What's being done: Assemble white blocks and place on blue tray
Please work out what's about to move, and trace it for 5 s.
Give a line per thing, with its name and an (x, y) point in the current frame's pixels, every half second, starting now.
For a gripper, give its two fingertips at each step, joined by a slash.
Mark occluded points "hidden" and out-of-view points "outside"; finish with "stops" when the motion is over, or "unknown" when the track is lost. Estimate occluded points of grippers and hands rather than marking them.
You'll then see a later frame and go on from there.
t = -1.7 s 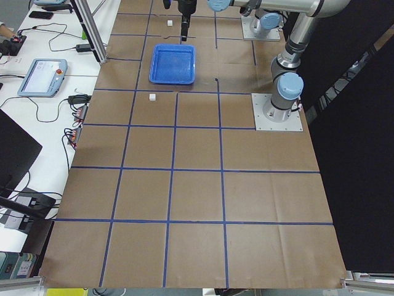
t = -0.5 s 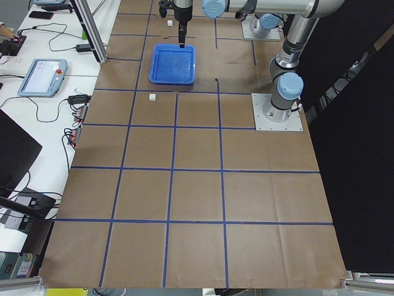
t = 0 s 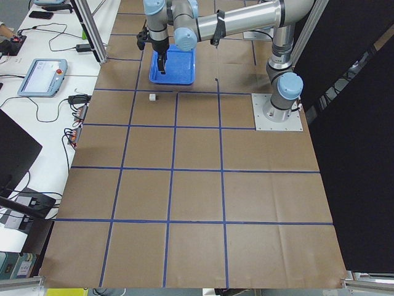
white block: (153, 97) (153, 97) (153, 97) (153, 95) (154, 91) (155, 86) (163, 77) (170, 68) (173, 66) stops
robot's left gripper: (164, 74)/(165, 61) (156, 92)/(157, 79) (151, 102)/(153, 90) (153, 105)/(154, 95) (153, 102)/(154, 97) (155, 88)/(158, 84) (166, 70)/(171, 68) (171, 67)/(176, 67) (170, 69)/(176, 70) (168, 65)/(180, 66) (173, 53)/(188, 53)
robot's right gripper: outside outside outside (174, 11)/(162, 10) (178, 22)/(166, 21) (178, 24)/(167, 23) (176, 25)/(168, 24) (174, 25)/(168, 25) (171, 23)/(167, 22) (172, 13)/(167, 13) (174, 9)/(169, 9)

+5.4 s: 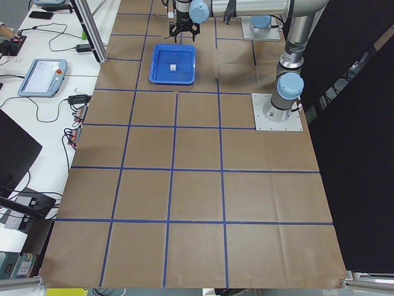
white block: (171, 15) (169, 31) (166, 48) (167, 57) (171, 62) (171, 63) stops
robot's left gripper: (177, 44)/(193, 42) (183, 49)/(199, 42) (189, 48)/(196, 37) (187, 46)/(189, 34) stops
robot's right gripper: (173, 18)/(168, 17) (170, 33)/(164, 33) (168, 52)/(163, 51) (171, 59)/(166, 59) (174, 64)/(169, 63) (174, 64)/(169, 63) (174, 64)/(169, 63) (174, 64)/(169, 64) stops

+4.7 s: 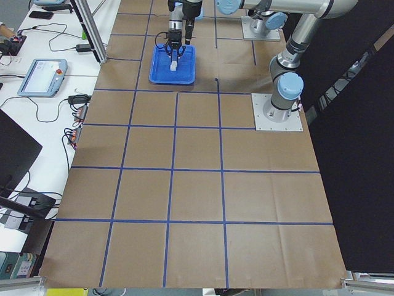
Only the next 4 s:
robot's right gripper: (177, 65)/(172, 65) (176, 65)/(171, 65) (176, 65)/(171, 65) (176, 65)/(170, 65) (177, 65)/(168, 64) (175, 56)/(162, 54) (173, 41)/(162, 37) (179, 24)/(173, 18) outside

